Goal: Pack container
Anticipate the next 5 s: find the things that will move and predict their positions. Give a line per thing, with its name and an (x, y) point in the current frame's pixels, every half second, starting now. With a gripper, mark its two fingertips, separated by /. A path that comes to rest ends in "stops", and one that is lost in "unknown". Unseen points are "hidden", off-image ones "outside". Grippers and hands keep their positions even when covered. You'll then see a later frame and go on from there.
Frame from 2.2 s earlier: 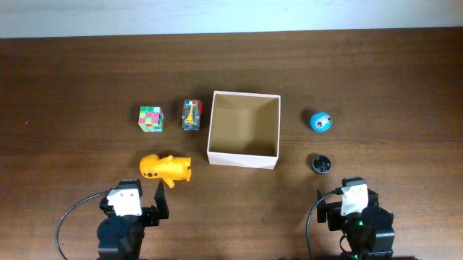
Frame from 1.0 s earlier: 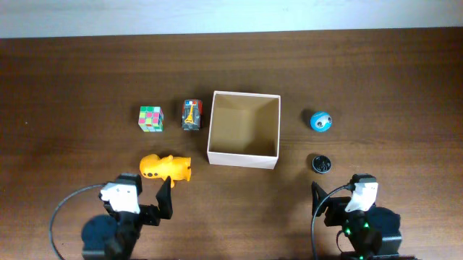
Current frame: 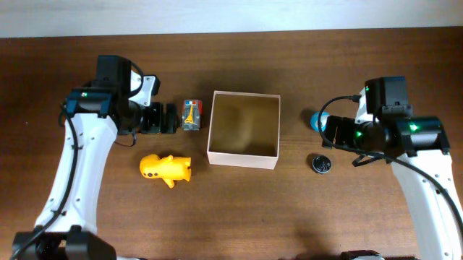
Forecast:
grey and red toy car: (192, 115) (192, 115) (192, 115) (191, 114) (189, 107) (224, 112) (258, 118) (260, 122) stops
robot's left gripper: (144, 125)/(178, 124) (175, 108)/(207, 109) (179, 112)/(208, 112) (186, 115)/(201, 116) (182, 108)/(198, 108) (224, 104)/(242, 106) (251, 118)/(268, 118) (251, 119)/(274, 120) (250, 120)/(273, 125) (157, 94)/(198, 95) (126, 112)/(161, 112)
robot's right gripper: (325, 135)/(363, 143) (324, 136)/(360, 147) (324, 139)/(361, 150) (322, 141)/(359, 151) (325, 143)/(362, 154) (365, 150)/(403, 170) (361, 152)/(398, 172) stops

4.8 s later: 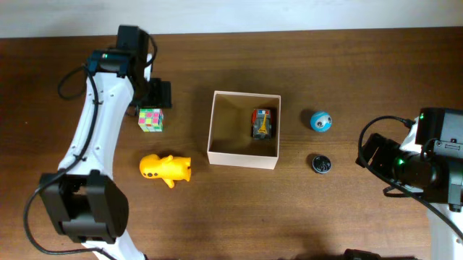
multicoloured puzzle cube: (151, 118) (151, 118) (151, 119) (153, 119) (168, 109) (231, 106) hidden hidden hidden (231, 116) (231, 116)
robot's left gripper: (128, 104)/(165, 103) (130, 120)/(162, 123) (136, 115)/(163, 118) (145, 122)/(162, 124) (154, 103)/(174, 105) (225, 106)/(245, 110) (221, 116)/(240, 118) (211, 112)/(243, 116) (176, 117)/(215, 119) (153, 163)/(190, 162) (170, 175)/(183, 174)

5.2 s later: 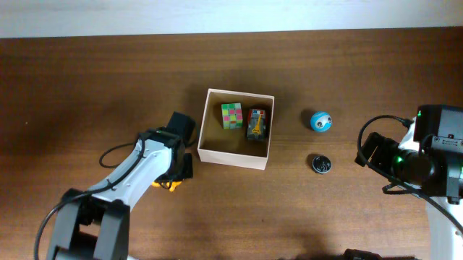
yellow animal toy: (166, 170) (182, 123) (223, 132) (240, 138) stops
robot's left gripper: (174, 177)/(174, 177) (185, 125)/(188, 125) (234, 131)/(236, 132) (226, 138)/(258, 142) (189, 109)/(229, 111) (109, 114)/(153, 103) stops
robot's right gripper: (360, 152)/(397, 173) (360, 152)/(397, 173) (360, 152)/(397, 173) (360, 153)/(397, 174) (354, 145)/(392, 162) (296, 134)/(319, 132) (279, 121)/(295, 118) (306, 111)/(336, 113) (313, 122)/(327, 123) (302, 102)/(312, 102) (244, 104)/(253, 102)

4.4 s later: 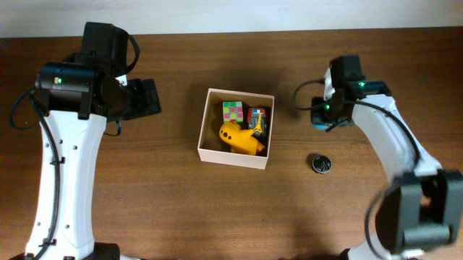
blue ball with eyes: (321, 119) hidden hidden hidden hidden hidden hidden (245, 113) (245, 113) hidden (245, 113)
robot's right gripper: (312, 115)/(323, 116) (249, 103)/(259, 101) (237, 109)/(246, 107) (244, 111)/(253, 109) (232, 113)/(243, 109) (233, 116)/(243, 112) (233, 119)/(262, 109) (243, 100)/(253, 96) (245, 107)/(254, 104) (244, 122)/(250, 120) (252, 96)/(265, 92)

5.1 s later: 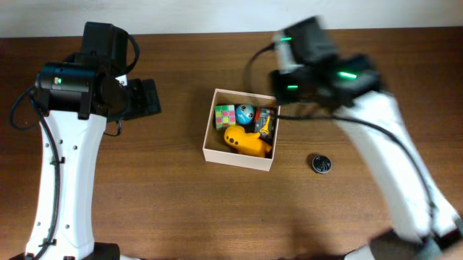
small black round cap: (321, 164) (321, 164) (321, 164) (321, 164) (319, 162) hidden hidden (245, 123) stops
robot's right gripper: (271, 88)/(288, 84) (333, 125)/(359, 132) (313, 154)/(335, 160) (313, 160)/(329, 165) (310, 156)/(323, 159) (255, 110)/(271, 108) (238, 128)/(263, 118) (244, 132)/(279, 115) (313, 128)/(360, 111) (369, 156)/(419, 159) (339, 176)/(379, 178)

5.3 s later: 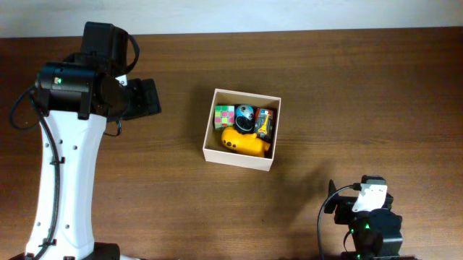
robot's left gripper: (107, 114)/(151, 104) (107, 114)/(151, 104) (107, 114)/(151, 104) (93, 85)/(140, 76) (102, 166)/(144, 163) (110, 186)/(150, 184) (110, 192)/(149, 188) stops

